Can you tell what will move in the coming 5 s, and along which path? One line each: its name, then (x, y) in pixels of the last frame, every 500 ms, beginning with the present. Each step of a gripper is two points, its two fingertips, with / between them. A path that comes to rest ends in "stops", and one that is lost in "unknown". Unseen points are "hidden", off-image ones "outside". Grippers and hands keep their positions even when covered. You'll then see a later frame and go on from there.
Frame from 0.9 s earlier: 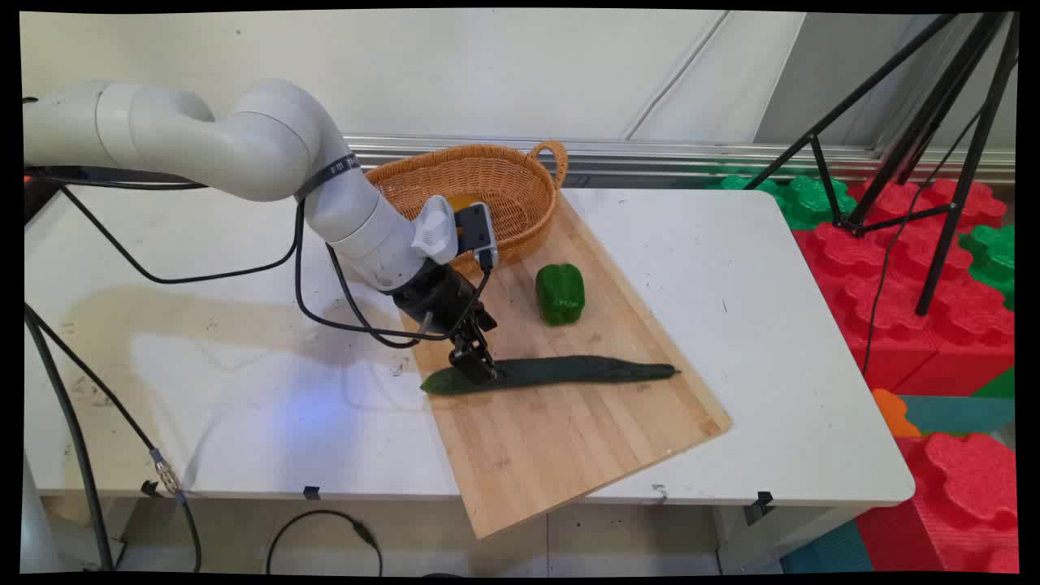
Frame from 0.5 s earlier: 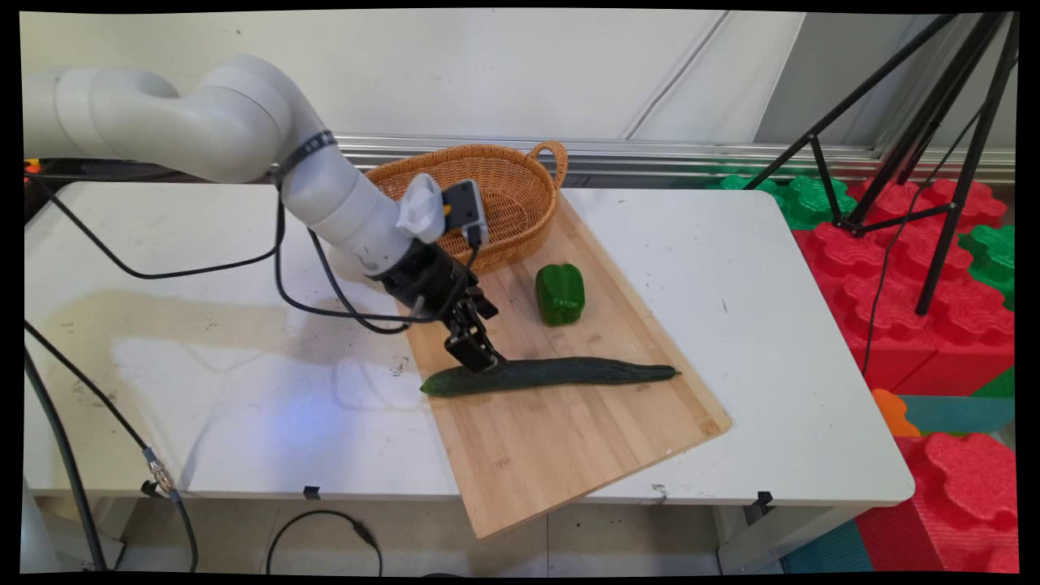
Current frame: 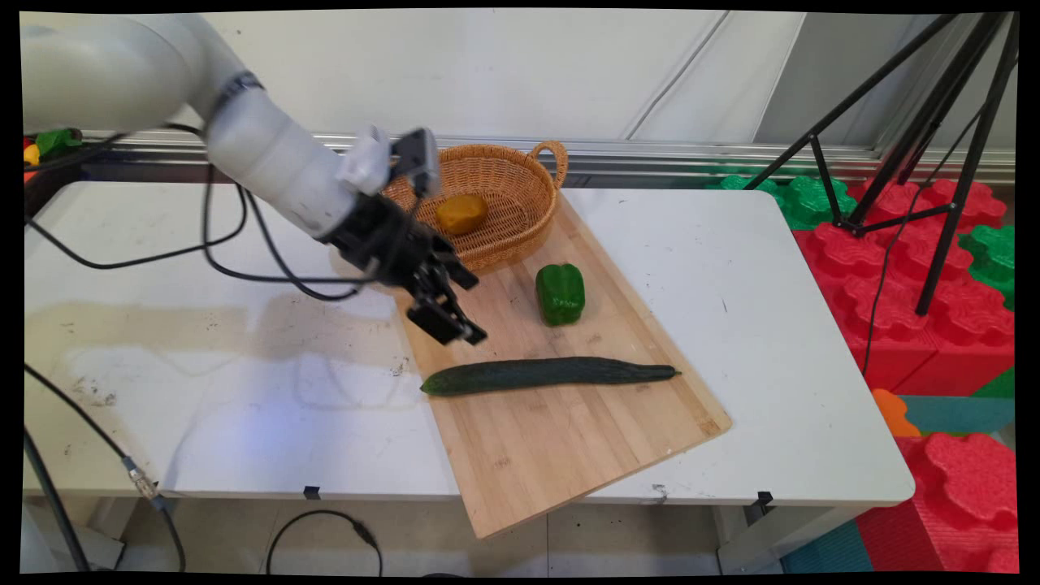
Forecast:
black two-finger gripper: (481, 338)/(473, 284) (429, 301)/(427, 245) (380, 281)/(384, 221) (377, 234)/(375, 181) (398, 177)/(387, 133) (418, 170)/(403, 132) (439, 182)/(421, 145) (457, 203)/(439, 167) (466, 226)/(450, 192) (471, 230)/(455, 197) (471, 226)/(460, 201)

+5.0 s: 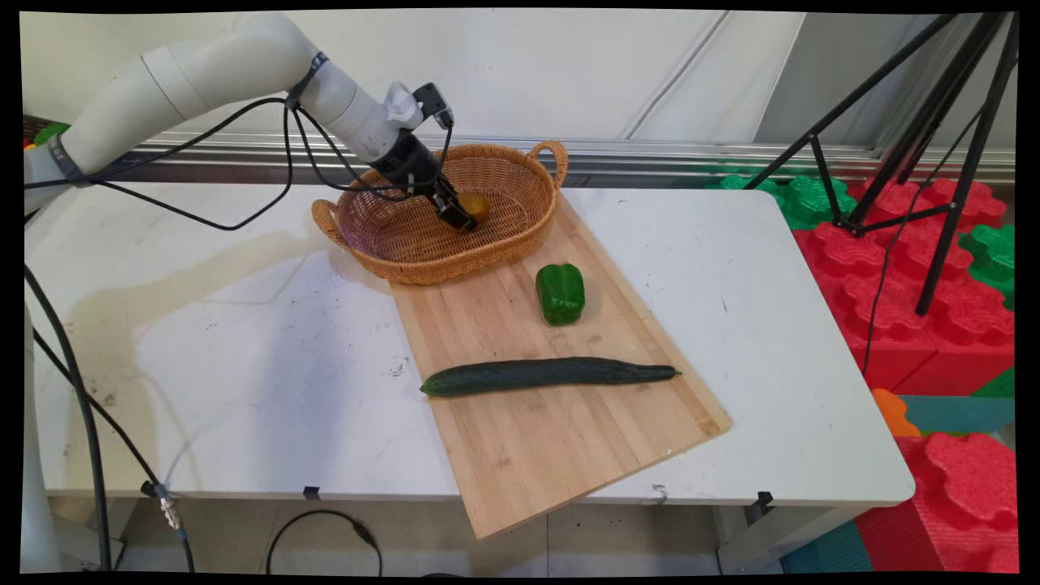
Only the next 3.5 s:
yellow-brown potato: (461, 210) (458, 195) (450, 178) (435, 164) (421, 185) (411, 239) (435, 286) (468, 312)
black two-finger gripper: (471, 226)/(460, 201) (467, 211)/(455, 186) (458, 195)/(447, 170) (441, 182)/(430, 155) (425, 207)/(416, 174) (413, 262)/(409, 226) (436, 309)/(432, 275) (469, 334)/(463, 301)

